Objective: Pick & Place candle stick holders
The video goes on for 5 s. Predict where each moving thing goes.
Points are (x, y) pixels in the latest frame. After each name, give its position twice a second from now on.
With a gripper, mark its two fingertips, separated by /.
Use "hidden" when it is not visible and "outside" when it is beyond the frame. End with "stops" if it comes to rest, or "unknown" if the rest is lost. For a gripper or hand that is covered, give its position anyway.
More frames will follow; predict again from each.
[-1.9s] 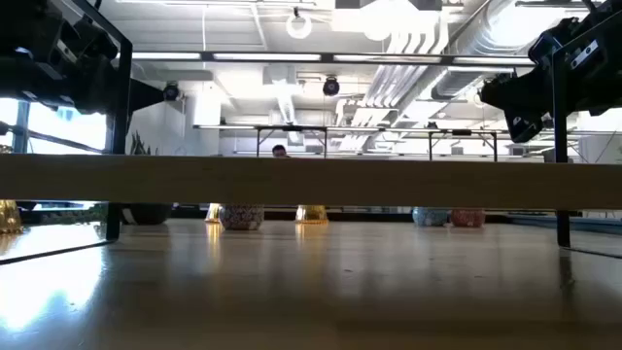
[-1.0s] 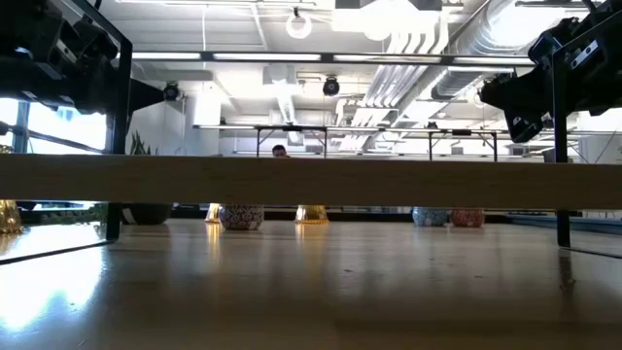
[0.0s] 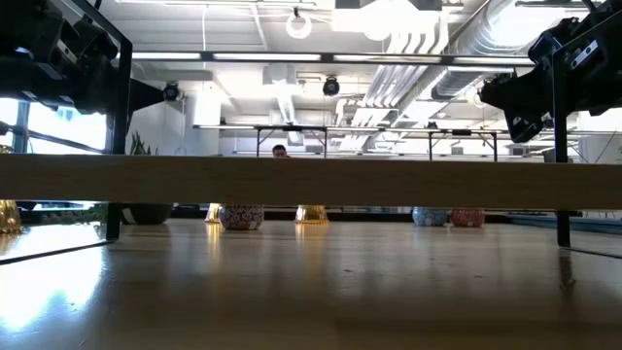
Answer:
robot's left gripper: (170, 86)/(170, 85) (170, 85)/(170, 85) (173, 82)/(171, 75) (175, 35)/(170, 11) outside (222, 37)/(226, 34) (220, 112)/(233, 107) (221, 137)/(228, 131) (228, 153)/(237, 149) (232, 151)/(245, 145) (228, 146)/(245, 144)
robot's right gripper: (481, 97)/(480, 97) (483, 78)/(482, 79) (482, 76)/(474, 86) (477, 65)/(468, 84) (475, 63)/(468, 81) (480, 66)/(469, 86) (483, 70)/(470, 87) (479, 75)/(469, 89) (479, 76)/(469, 89) (480, 84)/(470, 96) (480, 86)/(470, 98)

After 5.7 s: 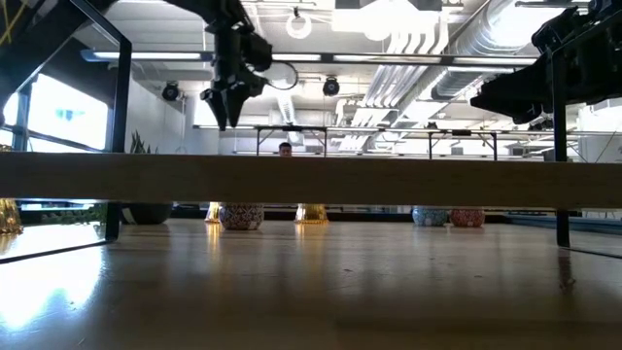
robot's left gripper: (225, 117)/(235, 113) (233, 129)/(233, 121) (230, 130)/(224, 126) (214, 153)/(202, 147) (219, 155)/(206, 151) (204, 128)/(194, 130) (265, 86)/(274, 81) (254, 107)/(268, 100) (254, 120)/(273, 114) (309, 112)/(323, 102) (304, 154)/(320, 147)

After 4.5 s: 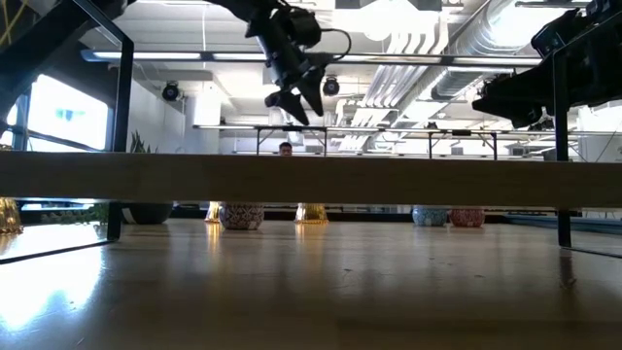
amber ribbed glass candlestick holder: (312, 197) (312, 197) (312, 197) (313, 197) (313, 197) (316, 196) (321, 163) (329, 118) (327, 80) (292, 60) (241, 28)
robot's left gripper: (309, 112)/(323, 102) (304, 154)/(320, 147) (307, 164)/(323, 157) (308, 184)/(324, 177) (313, 183)/(327, 176) (319, 179)/(327, 173) (324, 158)/(331, 151) (332, 82)/(335, 65) (348, 46)/(350, 21) (322, 18)/outside outside
robot's right gripper: (486, 92)/(472, 104) (486, 94)/(472, 106) (485, 99)/(472, 110) (486, 107)/(472, 118) (487, 111)/(473, 121) (489, 115)/(474, 124) (490, 114)/(475, 124) (490, 114)/(475, 124) (492, 110)/(475, 121) (495, 95)/(475, 108) (513, 41)/(482, 62)

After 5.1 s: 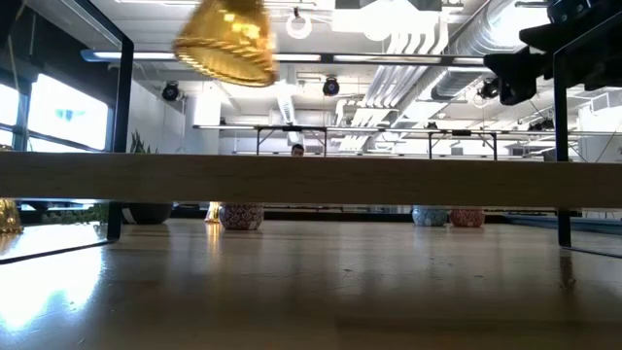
amber ribbed glass candlestick holder: (230, 21) (210, 52) (189, 82) (194, 105) (204, 107) stops
robot's left gripper: outside (221, 4)/outside (198, 36)/(228, 24) (211, 55)/(245, 44) outside outside outside (206, 67)/(206, 67) (214, 136)/(214, 136) (222, 162)/(222, 162) (226, 166)/(226, 166)
robot's right gripper: (519, 37)/(485, 59) (533, 30)/(493, 54) (546, 26)/(500, 51) (550, 24)/(502, 49) (549, 22)/(502, 47) outside/(498, 15) (499, 24)/(472, 48) (486, 40)/(464, 62) (475, 49)/(459, 70) (475, 53)/(460, 73) (475, 56)/(460, 75)

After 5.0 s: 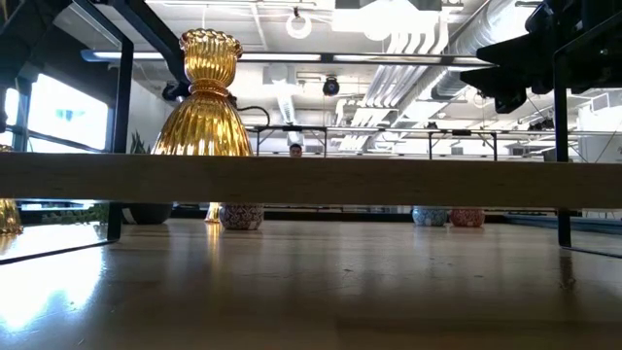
amber ribbed glass candlestick holder: (222, 196) (222, 196) (228, 196) (237, 197) (248, 197) stops
robot's left gripper: (224, 165)/(225, 165) (223, 174)/(223, 174) (232, 170)/(232, 170) (235, 167)/(235, 167) (238, 163)/(238, 163) (252, 127)/(252, 127) (263, 113)/(263, 113) (262, 126)/(263, 124) (266, 128)/(269, 118) (252, 133)/(270, 122) (244, 160)/(260, 151)
robot's right gripper: (475, 56)/(460, 75) (475, 55)/(460, 76) (477, 55)/(460, 76) (479, 53)/(461, 75) (482, 56)/(463, 78) (482, 64)/(463, 82) (484, 75)/(464, 92) (485, 83)/(465, 99) stops

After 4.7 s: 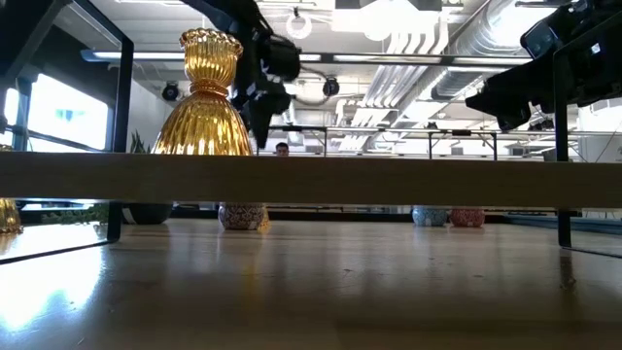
amber ribbed glass candlestick holder: (251, 197) (251, 197) (251, 197) (251, 197) (252, 196) (265, 178) (330, 95) (346, 66) (335, 59) (330, 67) (335, 99)
robot's left gripper: (247, 143)/(264, 133) (248, 166)/(264, 155) (249, 168)/(263, 156) (254, 181)/(266, 171) (255, 177)/(260, 173) (265, 158)/(270, 152) (331, 71)/(331, 52) (346, 35)/(342, 7) (321, 14)/outside (334, 33)/outside (343, 64)/(339, 16)
robot's right gripper: (485, 84)/(466, 101) (486, 85)/(466, 101) (486, 87)/(466, 102) (489, 87)/(467, 103) (489, 89)/(467, 104) (489, 90)/(467, 104) (490, 92)/(468, 104) (495, 92)/(470, 104) (493, 85)/(469, 98) (499, 72)/(471, 88) (514, 60)/(480, 79)

